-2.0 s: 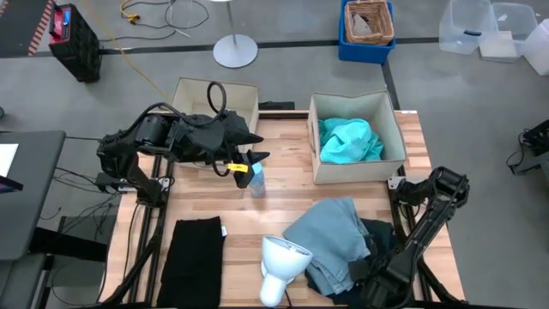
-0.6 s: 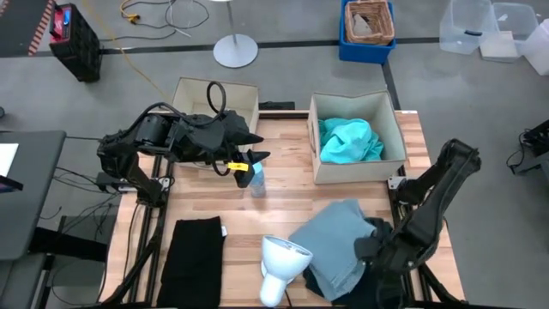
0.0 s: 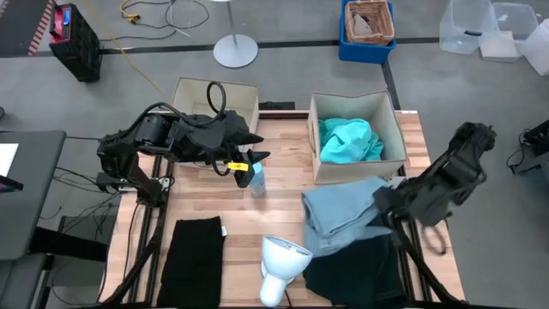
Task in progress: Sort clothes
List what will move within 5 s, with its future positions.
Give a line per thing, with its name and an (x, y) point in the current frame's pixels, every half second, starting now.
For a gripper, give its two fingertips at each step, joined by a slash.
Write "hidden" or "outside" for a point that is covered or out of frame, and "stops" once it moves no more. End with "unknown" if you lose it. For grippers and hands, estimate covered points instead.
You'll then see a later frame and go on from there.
light blue jeans: (345, 215) (354, 194) (362, 161) (368, 145) (375, 129) (385, 103) (399, 89) (374, 98) (362, 111) (361, 120) (363, 127)
robot's right gripper: (360, 224)/(360, 222) (363, 171)/(363, 169) (366, 137)/(367, 135) (385, 111)/(385, 109) (399, 94)/(399, 92) (417, 58)/(418, 56) (406, 53)/(408, 51) (374, 52)/(376, 51) (369, 80)/(371, 79) (353, 105)/(354, 104) (344, 131)/(346, 129)

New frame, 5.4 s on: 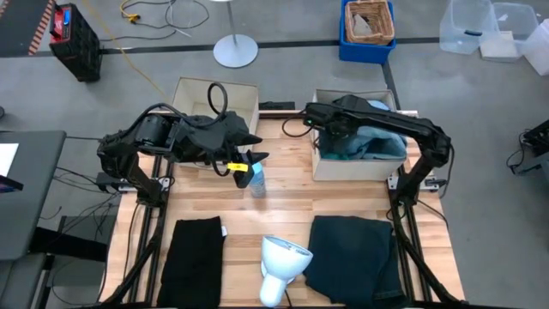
robot's left gripper: (262, 141)/(268, 154) (261, 142)/(267, 155) (261, 141)/(267, 154) (261, 141)/(267, 153) (259, 142)/(266, 154) (245, 153)/(251, 166) (229, 204)/(234, 215) (200, 224)/(208, 235) (201, 237)/(209, 247) (201, 243)/(206, 250) (206, 245)/(207, 245)
robot's right gripper: (335, 132)/(338, 129) (339, 124)/(352, 114) (364, 116)/(372, 113) (350, 127)/(350, 127) (352, 116)/(352, 116) (354, 114)/(356, 113) (340, 149)/(342, 138) (338, 172)/(337, 157) stops

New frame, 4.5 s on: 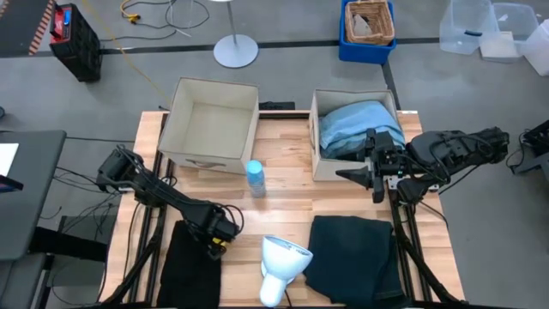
black garment: (192, 262) (195, 262) (207, 258) (205, 251) (209, 253) (219, 225) (218, 175) (192, 119) (183, 99) (207, 108) (216, 116)
robot's left gripper: (201, 243)/(206, 250) (206, 245)/(207, 245) (211, 231)/(211, 231) (209, 225)/(210, 226) (217, 230)/(217, 230) (209, 206)/(209, 206) (191, 157)/(190, 157) (142, 86)/(142, 86) (157, 79)/(158, 80) (195, 72)/(196, 72) (212, 92)/(213, 92)

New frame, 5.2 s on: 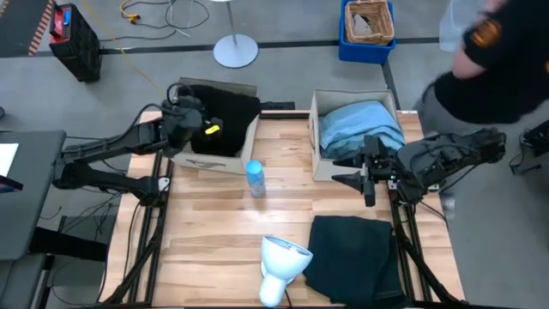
black garment: (219, 120) (216, 127) (213, 134) stops
dark blue jeans: (353, 261) (353, 261) (353, 261) (353, 261) (353, 261) (353, 261) (354, 263) (354, 263) (353, 263) (353, 257) (353, 248)
robot's left gripper: (205, 100)/(206, 101) (206, 116)/(212, 118) (209, 127)/(224, 132) (212, 129)/(226, 134) (213, 130)/(227, 136) (213, 130)/(227, 136) (213, 130)/(227, 136) (213, 130)/(227, 135) (213, 131)/(227, 135) (213, 131)/(227, 135) (219, 132)/(231, 138)
robot's right gripper: (332, 177)/(333, 163) (329, 193)/(332, 180) (335, 225)/(337, 210) (350, 231)/(353, 218) (362, 228)/(367, 217) (370, 234)/(375, 224) (371, 242)/(376, 233) (374, 241)/(375, 240) (368, 235)/(368, 234) (361, 222)/(361, 220) (358, 213)/(359, 211)

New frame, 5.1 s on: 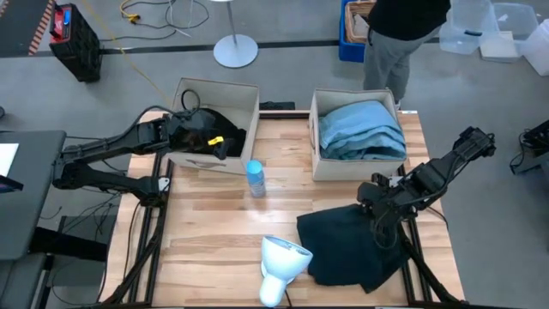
dark blue jeans: (353, 246) (347, 233) (342, 221) (335, 209) (325, 199) (316, 184) (310, 178) (305, 171) (304, 161) (303, 151) (295, 143)
robot's left gripper: (225, 133)/(236, 140) (232, 133)/(241, 143) (232, 133)/(241, 143) (231, 134)/(241, 143) (231, 134)/(241, 143) (232, 134)/(242, 143) (233, 134)/(241, 144) (227, 127)/(231, 139) (223, 128)/(226, 141) stops
robot's right gripper: (358, 213)/(358, 211) (353, 210)/(354, 208) (352, 195)/(352, 193) (356, 180)/(356, 178) (350, 161)/(349, 158) (337, 144)/(337, 141) (327, 132)/(328, 129) (319, 119)/(319, 116) (313, 112)/(314, 110) (324, 79)/(325, 77) (308, 51)/(309, 49)

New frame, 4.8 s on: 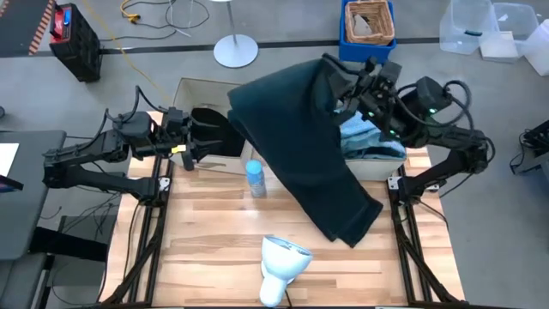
dark blue jeans: (302, 144) (285, 142) (270, 142) (268, 150) (273, 153) (275, 154) (275, 154) (275, 154) (275, 154) (274, 153) (269, 146)
robot's left gripper: (221, 129)/(223, 142) (213, 123)/(212, 138) (204, 117)/(201, 133) (204, 118)/(202, 134) (206, 121)/(205, 136) (205, 117)/(205, 131) (205, 114)/(206, 127) (205, 115)/(206, 129) stops
robot's right gripper: (324, 57)/(325, 56) (282, 41)/(283, 40) (239, 54)/(240, 53) (222, 71)/(224, 71) (215, 87)/(223, 81) (266, 102)/(272, 86) (295, 142)/(298, 126) (297, 159)/(300, 144) (295, 165)/(299, 152) (293, 165)/(293, 163) (280, 143)/(280, 143)

